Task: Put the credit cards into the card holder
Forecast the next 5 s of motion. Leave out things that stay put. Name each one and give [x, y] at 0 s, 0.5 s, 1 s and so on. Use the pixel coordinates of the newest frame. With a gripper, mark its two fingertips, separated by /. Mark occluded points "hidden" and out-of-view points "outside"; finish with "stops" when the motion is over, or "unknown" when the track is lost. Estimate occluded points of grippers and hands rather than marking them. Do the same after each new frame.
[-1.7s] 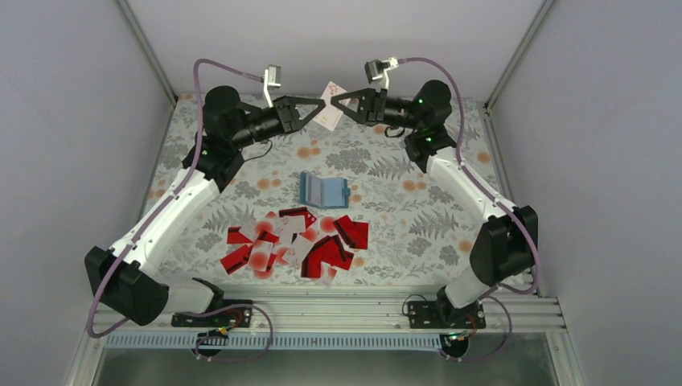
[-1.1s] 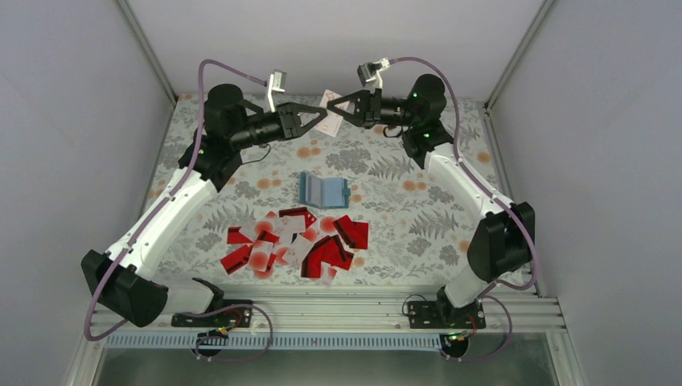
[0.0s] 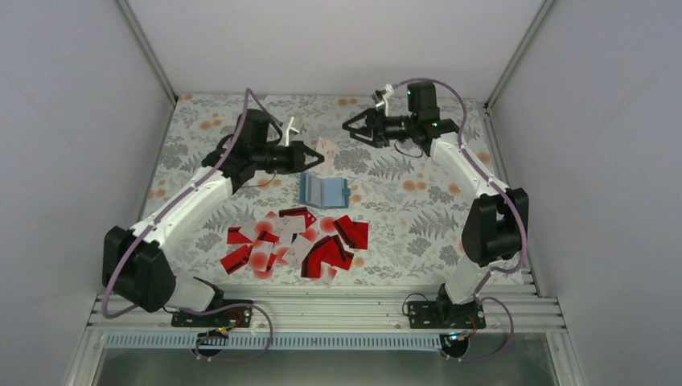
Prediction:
white patterned card: [325, 157] [319, 179] [314, 190] [314, 192] [316, 191] [317, 190] stops
robot's left gripper: [322, 159]/[322, 159] [319, 187]/[319, 187] [313, 190]/[313, 190] [312, 195]/[313, 194] [314, 196]/[314, 196] [316, 195]/[316, 195] [317, 193]/[318, 193] [315, 191]/[315, 191] [318, 189]/[319, 189] stops
robot's right gripper: [343, 127]/[350, 135] [348, 168]/[357, 172] [345, 185]/[353, 188] [343, 190]/[350, 193] [343, 192]/[349, 195] [343, 196]/[348, 198] stops

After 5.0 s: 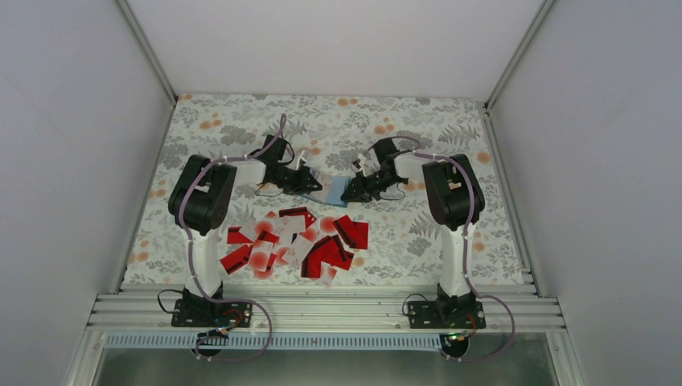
robot's left gripper: [321, 188]/[321, 188] [322, 188]/[322, 188] [322, 187]/[323, 187] [324, 187]/[324, 187] [326, 189]/[326, 188] [327, 192]/[328, 191] [326, 195]/[334, 191] [321, 194]/[334, 190] [318, 192]/[335, 190] [317, 191]/[330, 190] [315, 190]/[329, 189]

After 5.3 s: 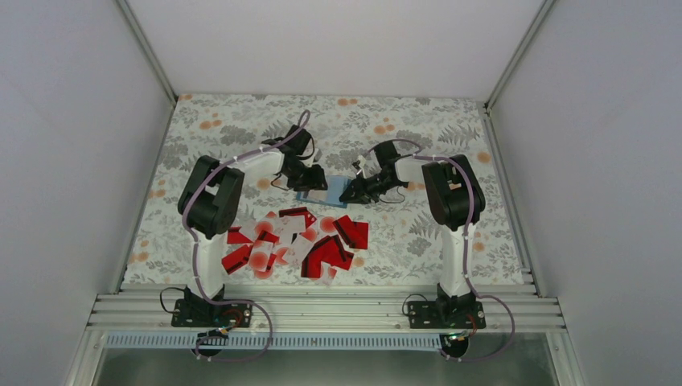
white patterned card: [318, 189] [318, 189] [319, 189] [323, 189] [327, 189] stops
robot's left gripper: [313, 189]/[326, 188] [313, 189]/[320, 188] [313, 189]/[318, 189] [319, 190]/[323, 189] [322, 191]/[325, 190] [324, 192]/[328, 191] [325, 192]/[332, 191] [325, 192]/[339, 191] [325, 192]/[342, 191] [324, 191]/[341, 191] [319, 187]/[346, 189]
robot's right gripper: [341, 201]/[343, 202] [341, 201]/[343, 202] [341, 201]/[343, 202] [341, 201]/[342, 202] [340, 200]/[343, 202] [339, 199]/[343, 202] [339, 199]/[343, 202] [339, 199]/[343, 202] [342, 197]/[350, 200] [346, 191]/[355, 193] [344, 184]/[350, 187]

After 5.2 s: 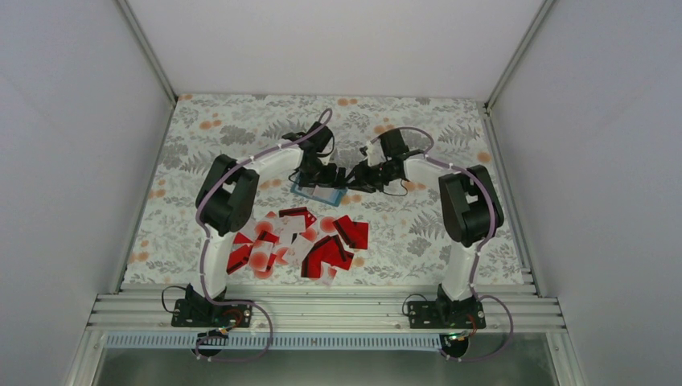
white patterned card: [327, 187] [329, 187] [330, 188] [332, 191] [334, 193] [334, 193] [334, 193] [332, 191] [325, 192] [315, 193] [311, 195]
robot's left gripper: [317, 186]/[344, 188] [318, 186]/[339, 187] [322, 187]/[338, 188] [324, 195]/[343, 192] [318, 186]/[340, 183] [312, 196]/[320, 195] [311, 201]/[317, 201] [313, 202]/[318, 201] [314, 201]/[318, 201] [308, 193]/[313, 193] [290, 187]/[297, 186]
robot's right gripper: [344, 184]/[349, 186] [344, 189]/[349, 191] [343, 190]/[346, 192] [347, 190]/[350, 192] [348, 186]/[354, 188] [341, 187]/[347, 190] [340, 193]/[346, 196] [337, 192]/[343, 195] [329, 190]/[334, 193] [318, 190]/[323, 193] [309, 194]/[314, 196]

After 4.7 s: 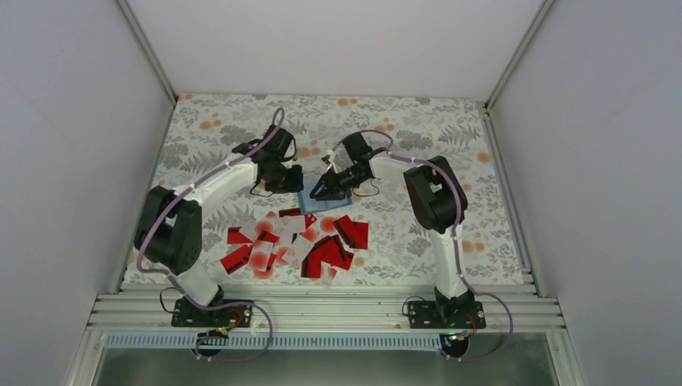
robot's left gripper: [297, 188]/[302, 188] [293, 179]/[301, 179] [309, 188]/[319, 188] [298, 223]/[317, 224] [278, 246]/[292, 247] [274, 259]/[281, 259] [271, 267]/[278, 267] [273, 257]/[280, 257] [274, 258]/[281, 258] [293, 256]/[299, 256] [292, 249]/[299, 249]
robot's right gripper: [311, 197]/[316, 199] [317, 183]/[323, 184] [347, 193]/[356, 193] [350, 228]/[368, 225] [322, 226]/[337, 227] [312, 242]/[326, 247] [309, 248]/[324, 253] [303, 241]/[318, 247] [300, 241]/[315, 248] [298, 240]/[312, 248] [298, 235]/[313, 239]

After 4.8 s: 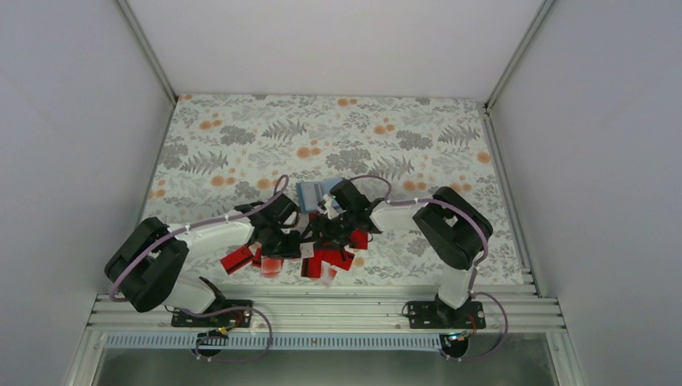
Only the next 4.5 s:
white patterned card: [300, 250] [302, 248] [304, 246] [305, 246] [306, 246] [309, 244] [312, 243] stops
robot's left gripper: [294, 256]/[300, 256] [287, 245]/[293, 245] [288, 246]/[292, 246] [292, 246]/[295, 246] [296, 247]/[298, 247] [304, 248]/[305, 248] [308, 246]/[310, 246] [308, 243]/[309, 243] [310, 240]/[312, 240] [311, 243]/[318, 241]
robot's right gripper: [299, 240]/[314, 247] [296, 228]/[312, 231] [299, 232]/[316, 234] [297, 236]/[311, 239] [302, 233]/[313, 237] [301, 231]/[308, 233] [306, 241]/[311, 242] [308, 242]/[319, 242] [312, 238]/[323, 240] [319, 241]/[326, 243]

